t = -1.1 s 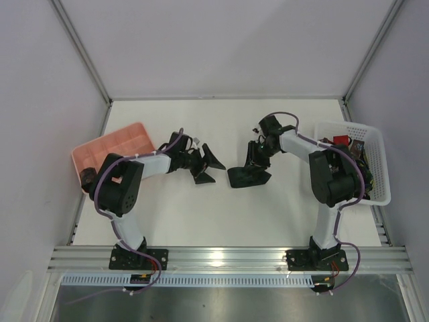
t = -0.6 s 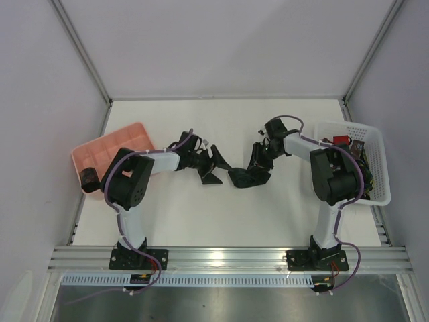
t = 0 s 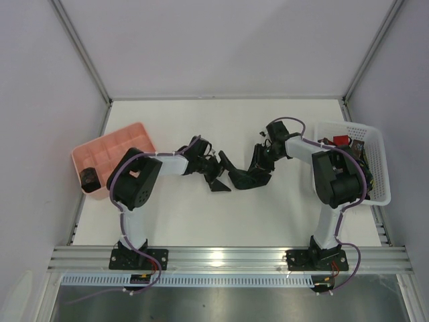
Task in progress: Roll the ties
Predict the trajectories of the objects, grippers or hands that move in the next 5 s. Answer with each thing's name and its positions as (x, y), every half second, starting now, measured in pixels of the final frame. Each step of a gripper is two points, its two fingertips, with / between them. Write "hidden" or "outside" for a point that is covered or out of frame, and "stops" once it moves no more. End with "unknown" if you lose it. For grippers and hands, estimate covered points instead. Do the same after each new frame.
dark green rolled tie: (249, 178) (249, 178) (249, 178) (249, 178) (249, 178) (217, 166) (169, 148) (151, 148) (148, 151) (150, 154) (152, 154)
robot's left gripper: (231, 189)/(241, 174) (234, 185)/(243, 170) (238, 187)/(247, 174) (242, 185)/(246, 179) (242, 184)/(246, 179) (217, 175)/(223, 172) (168, 151)/(173, 147) (142, 151)/(147, 146) (140, 155)/(145, 151) (147, 154)/(153, 150) (149, 160)/(155, 157)
robot's right gripper: (248, 173)/(252, 175) (248, 173)/(252, 175) (248, 174)/(252, 175) (248, 174)/(252, 176) (249, 174)/(254, 176) (252, 155)/(261, 159) (246, 170)/(255, 173) (244, 172)/(252, 175) stops

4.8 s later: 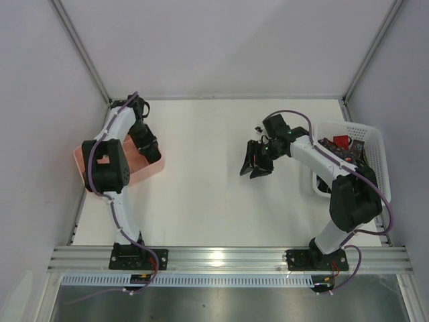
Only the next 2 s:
robot's left gripper: (150, 157)/(156, 154) (149, 161)/(157, 157) (145, 160)/(158, 153) (141, 156)/(155, 148) (170, 154)/(188, 145)
robot's right gripper: (241, 174)/(250, 176) (243, 172)/(252, 175) (244, 171)/(252, 174) (243, 171)/(252, 174) (246, 166)/(264, 171)

